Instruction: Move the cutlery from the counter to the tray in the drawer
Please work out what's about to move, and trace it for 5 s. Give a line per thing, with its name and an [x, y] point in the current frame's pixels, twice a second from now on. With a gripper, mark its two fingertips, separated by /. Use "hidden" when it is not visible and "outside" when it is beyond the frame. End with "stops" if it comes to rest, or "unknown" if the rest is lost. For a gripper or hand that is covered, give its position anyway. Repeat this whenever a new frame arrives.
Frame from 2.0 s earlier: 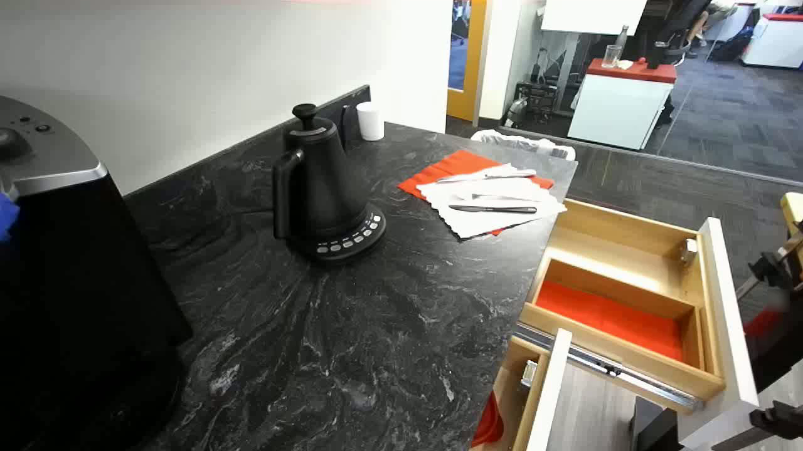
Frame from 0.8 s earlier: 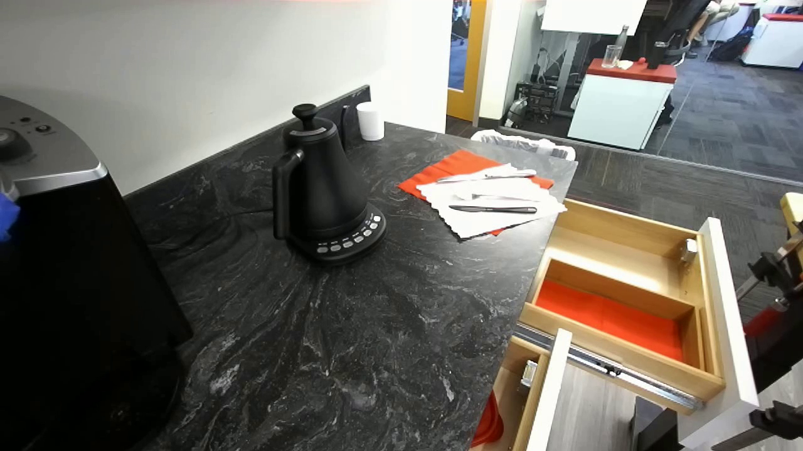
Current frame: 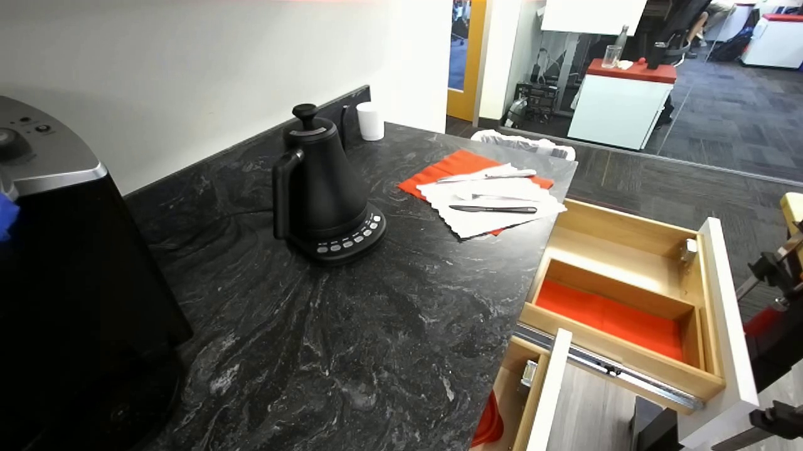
gripper: outside [612, 61]/[633, 81] [656, 76]/[688, 97] [657, 76]/[690, 96] [657, 76]/[690, 96] [583, 89]/[602, 114] [507, 116]/[517, 141] [493, 140]/[498, 162] [487, 167]/[492, 189] [489, 186]/[495, 207] [493, 195]/[500, 217]

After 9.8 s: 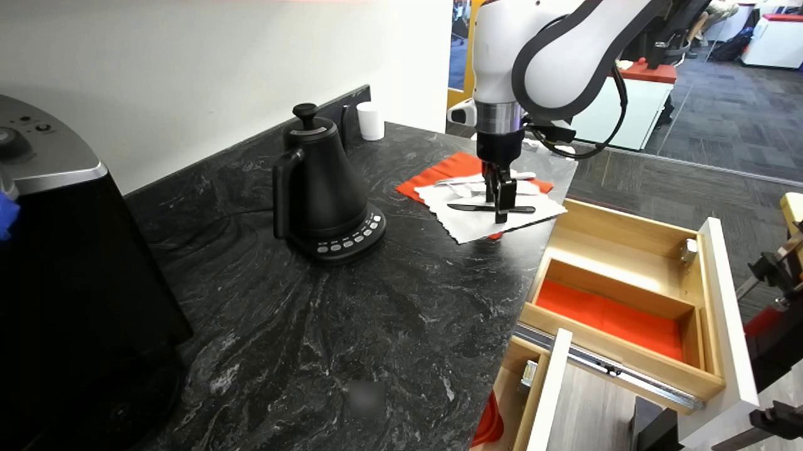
gripper: [491, 202]/[500, 221] [491, 200]/[503, 224] [486, 199]/[499, 224] [485, 202]/[494, 222] [484, 200]/[493, 219] [482, 194]/[494, 219] [483, 202]/[489, 215] [484, 207]/[485, 207] stops

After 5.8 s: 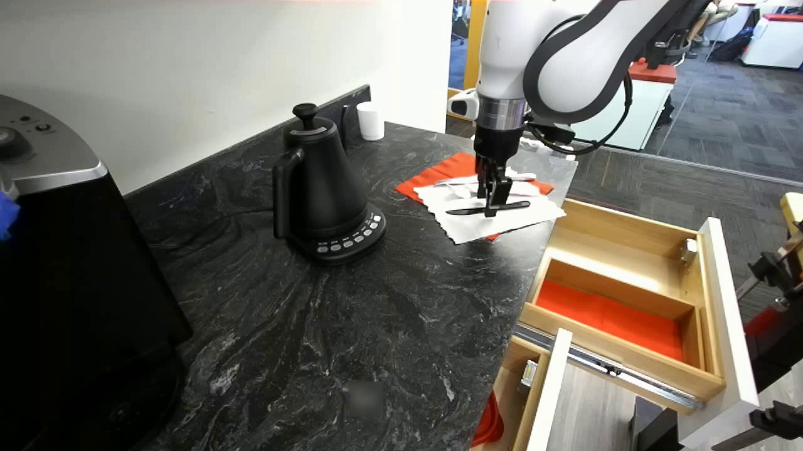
dark table knife: [489, 209] [489, 208] [484, 199] [483, 174] [503, 174] [580, 183] [629, 209] [607, 246] [590, 307] [588, 316] [588, 316]
gripper: [482, 198]/[490, 215] [487, 208]/[489, 213] [482, 200]/[483, 203] [478, 174]/[479, 177] [496, 175]/[496, 179] [572, 180]/[573, 183] [629, 209]/[630, 213] [616, 212]/[617, 218] [600, 193]/[604, 214] [571, 164]/[578, 194] [544, 170]/[559, 199]

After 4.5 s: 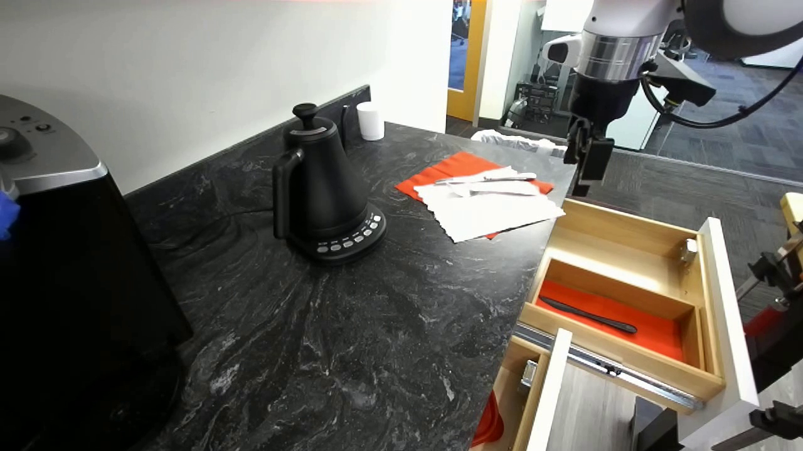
silver fork: [493, 192] [493, 192] [493, 192] [493, 192] [493, 192] [493, 192] [493, 192] [493, 192] [492, 192] [499, 193] [525, 197]
gripper: [569, 164]/[577, 194] [542, 170]/[558, 199] [517, 165]/[530, 191] [490, 163]/[499, 187] [480, 178]/[488, 201] [484, 181]/[491, 202] [487, 180]/[492, 200] [487, 189]/[490, 199] [488, 194]/[489, 195] [479, 185]/[479, 186] [488, 192]/[488, 193]

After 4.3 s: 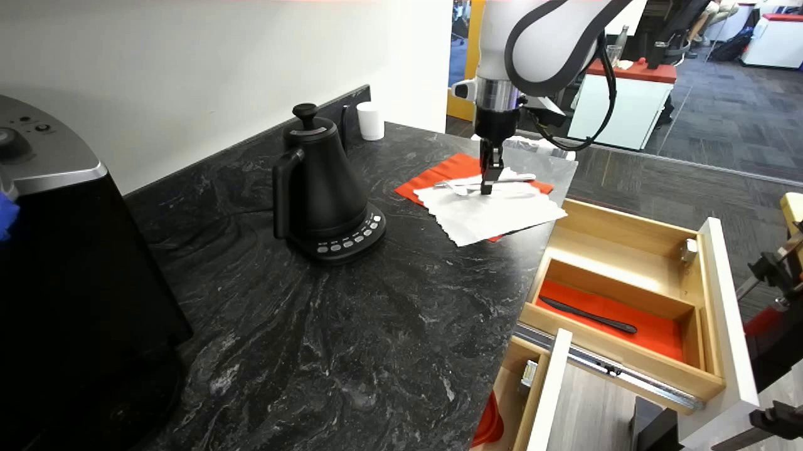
silver fork: [491, 192] [516, 196] [542, 200] [564, 225] [583, 263] [602, 301] [598, 326] stops
gripper: [485, 191]/[486, 193] [480, 185]/[480, 187] [519, 201]/[519, 203] [585, 214]/[586, 216] [625, 229]/[626, 231] [625, 222]/[629, 230] [613, 196]/[622, 216] [557, 164]/[573, 189] [514, 165]/[531, 188] [496, 157]/[512, 179] [490, 160]/[503, 181]

